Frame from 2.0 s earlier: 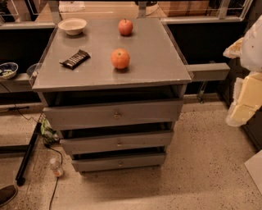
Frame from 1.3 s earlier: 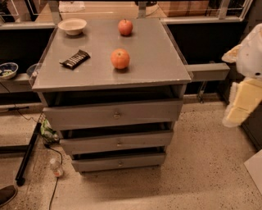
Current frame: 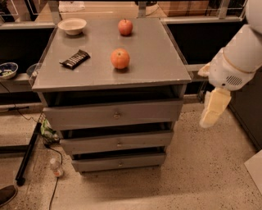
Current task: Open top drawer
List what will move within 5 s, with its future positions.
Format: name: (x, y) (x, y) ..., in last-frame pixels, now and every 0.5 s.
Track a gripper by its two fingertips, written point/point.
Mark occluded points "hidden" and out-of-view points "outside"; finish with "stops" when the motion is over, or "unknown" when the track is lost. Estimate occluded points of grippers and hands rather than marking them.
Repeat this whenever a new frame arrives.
robot gripper with yellow fingers: (199, 73)/(204, 125) (190, 81)/(196, 131) (181, 89)/(189, 136) (181, 91)/(187, 135) (183, 91)/(185, 132) (183, 90)/(183, 129) (182, 92)/(182, 134) (177, 97)/(176, 144) (175, 96)/(171, 141) (171, 96)/(164, 136) (168, 96)/(160, 133)

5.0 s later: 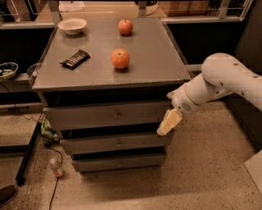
gray top drawer with metal knob: (114, 107) (114, 107) (114, 107) (114, 108) (114, 110) (114, 111) (114, 114) stops
robot gripper with yellow fingers: (168, 96)/(160, 133) (165, 96)/(156, 131) (157, 95)/(148, 128) (158, 96)/(149, 129) (160, 99)/(151, 134) (162, 101)/(154, 136) (165, 106)/(159, 141) (164, 105)/(157, 140) (162, 101)/(154, 137) (162, 102)/(154, 138) (160, 105)/(153, 139)

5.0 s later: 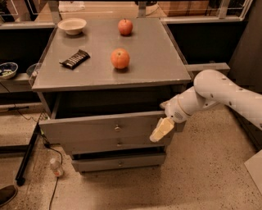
robot gripper with yellow fingers: (160, 105)/(153, 139) (160, 105)/(152, 140) (161, 107)/(155, 143) (164, 110)/(159, 146) (169, 112)/(164, 151) (168, 111)/(167, 146) (167, 111)/(169, 141) (164, 112)/(165, 142) (158, 113)/(158, 143) stops

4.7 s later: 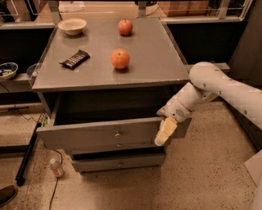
gray top drawer with metal knob: (114, 118) (114, 118) (114, 120) (114, 121) (115, 125) (115, 127) (115, 129) (115, 131) (115, 133) (116, 135) (116, 139)
robot gripper with yellow fingers: (158, 113)/(158, 143) (157, 114)/(158, 144) (156, 115)/(158, 146) (156, 117)/(159, 152) (155, 120)/(160, 155) (157, 123)/(162, 163) (159, 126)/(165, 168) (162, 130)/(170, 174) (167, 134)/(177, 183) (172, 140)/(183, 192) (175, 145)/(187, 199)

